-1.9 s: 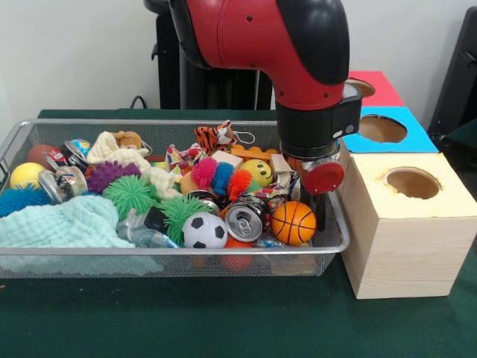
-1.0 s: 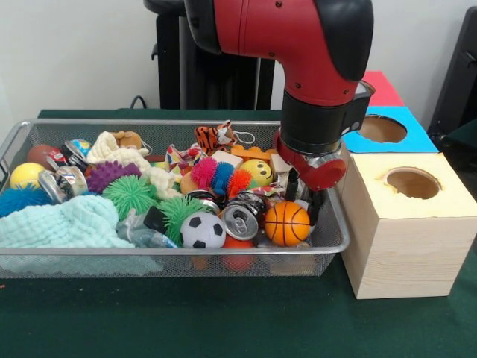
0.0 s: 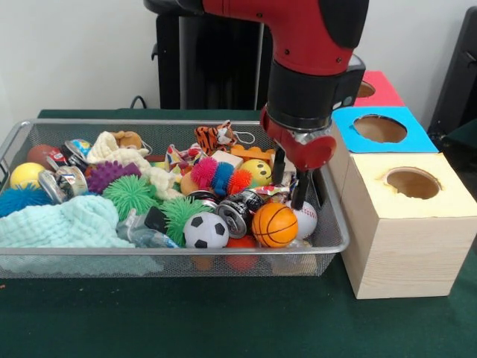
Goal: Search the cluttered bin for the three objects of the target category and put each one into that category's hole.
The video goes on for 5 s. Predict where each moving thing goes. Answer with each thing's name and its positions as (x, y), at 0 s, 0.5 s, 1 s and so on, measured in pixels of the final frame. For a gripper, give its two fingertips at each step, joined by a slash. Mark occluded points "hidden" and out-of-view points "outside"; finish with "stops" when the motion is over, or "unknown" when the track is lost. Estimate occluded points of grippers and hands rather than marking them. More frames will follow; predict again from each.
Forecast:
small orange basketball: (275, 225) (304, 226) (312, 227) stops
gripper: (289, 204)/(274, 186) (287, 187)/(271, 169) (283, 180)/(267, 162) (282, 182)/(266, 164) (281, 187)/(265, 169) (280, 191)/(264, 173) (274, 205)/(259, 187) (265, 250)/(250, 229) (268, 265)/(255, 244) (299, 255)/(284, 235) (314, 227)/(297, 208)

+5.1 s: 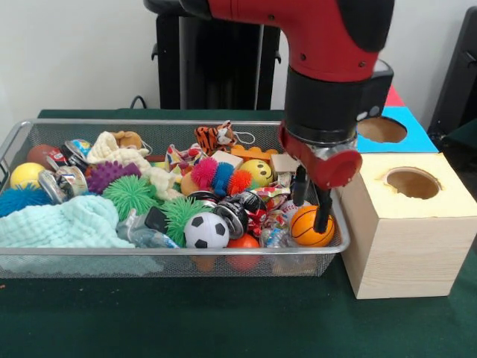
crushed black can: (238, 214) (238, 214) (240, 213) (245, 211) (252, 209) (255, 212) (256, 213) (257, 213) (262, 208) stops
gripper: (306, 223)/(290, 203) (240, 228)/(230, 207) (224, 242)/(215, 222) (253, 237)/(243, 217) (267, 226)/(256, 206) (258, 237)/(247, 218) (254, 248)/(244, 229) (256, 249)/(247, 230) (277, 243)/(267, 224) (295, 214)/(284, 196) (283, 216)/(274, 197)

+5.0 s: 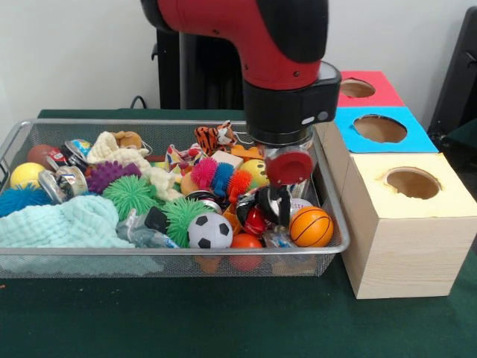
crushed black can: (264, 205) (254, 201) (256, 204) (260, 207) (265, 207) (266, 207) (266, 207) (266, 207) (265, 207) (255, 202) (248, 198)
colourful patterned wrapper: (262, 210) (259, 210) (259, 210) (259, 210) (261, 210) (261, 210) (261, 210) (261, 210) (261, 210) (254, 207) (246, 203)
gripper: (286, 215)/(277, 196) (261, 221)/(255, 202) (264, 230)/(258, 211) (275, 240)/(268, 222) (283, 239)/(275, 221) (296, 239)/(286, 221) (295, 240)/(286, 222) (295, 240)/(285, 222) (294, 240)/(285, 222) (285, 239)/(276, 222) (270, 225)/(262, 208)

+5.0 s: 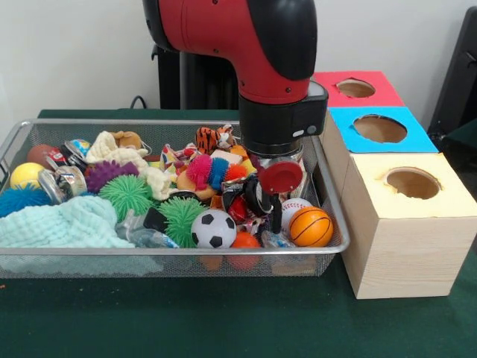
small orange basketball: (311, 227) (314, 231) (316, 232) (316, 233) (316, 232) (311, 231) (274, 234) stops
crushed black can: (248, 197) (248, 207) (245, 208) (247, 208) (253, 205) (255, 213) stops
small soccer ball: (214, 230) (202, 231) (198, 230) (200, 231) (212, 231) stops
crushed clear plastic bottle: (286, 250) (287, 248) (286, 247) (287, 247) (291, 247) (293, 246) (299, 241) (300, 241) (301, 242) stops
colourful patterned wrapper: (247, 203) (244, 207) (242, 207) (243, 207) (248, 204) (250, 200) (249, 198) (249, 197) (250, 195) (250, 192) (250, 190)
gripper: (270, 225)/(262, 209) (268, 242)/(260, 226) (265, 243)/(256, 227) (266, 242)/(258, 226) (279, 239)/(270, 224) (280, 235)/(274, 225) (277, 228)/(277, 228) (276, 227)/(276, 227) (277, 225)/(277, 224) (283, 225)/(274, 210) (282, 225)/(274, 210)

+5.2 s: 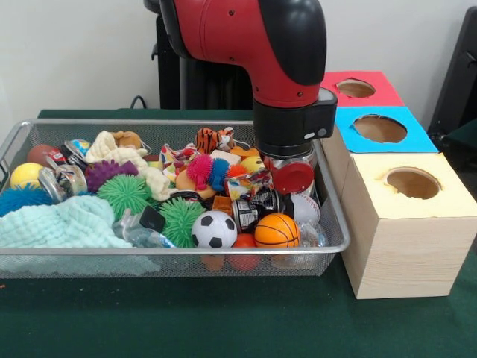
small orange basketball: (277, 234) (278, 235) (278, 236) (278, 237) (277, 238) (277, 238) (276, 238) (269, 242) (260, 248) (262, 248) (265, 247)
small white baseball: (300, 212) (303, 206) (304, 199) (304, 198) (304, 198) (304, 198) (294, 198) (290, 203) (300, 213) stops
crushed black can: (257, 210) (259, 212) (261, 215) (262, 217) (262, 218) (262, 218) (257, 217) (252, 218) stops
small soccer ball: (215, 231) (214, 231) (214, 231) (214, 232) (213, 232) (213, 232) (212, 232) (205, 232) (194, 231) stops
gripper: (283, 225)/(275, 210) (289, 216)/(280, 200) (324, 184)/(313, 167) (339, 218)/(327, 201) (339, 219)/(327, 202) (338, 219)/(326, 202) (315, 221)/(304, 203) (269, 225)/(261, 207) (266, 227)/(258, 209) (270, 228)/(262, 210) (277, 231)/(269, 213)

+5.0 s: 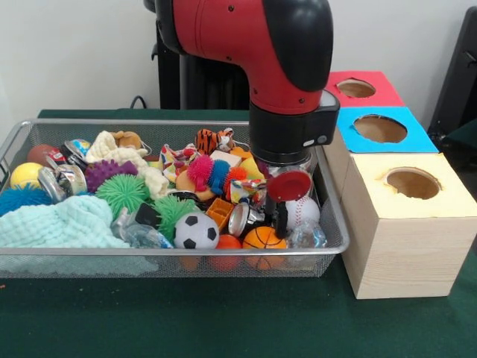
small orange basketball: (265, 248) (266, 245) (267, 245) (269, 245) (272, 244) stops
crushed clear plastic bottle: (305, 242) (306, 242) (307, 242) (308, 241) (310, 238) (313, 236) (317, 227) (316, 232) (313, 237) stops
colourful patterned wrapper: (250, 193) (254, 192) (254, 192) (256, 191) (259, 190) stops
gripper: (274, 230)/(266, 212) (292, 247)/(283, 229) (291, 253)/(284, 236) (288, 249)/(283, 235) (303, 237)/(303, 237) (304, 235)/(304, 235) (318, 218)/(318, 218) (327, 218)/(317, 200) (329, 218)/(318, 199) (326, 223)/(315, 204) (242, 235)/(236, 215)

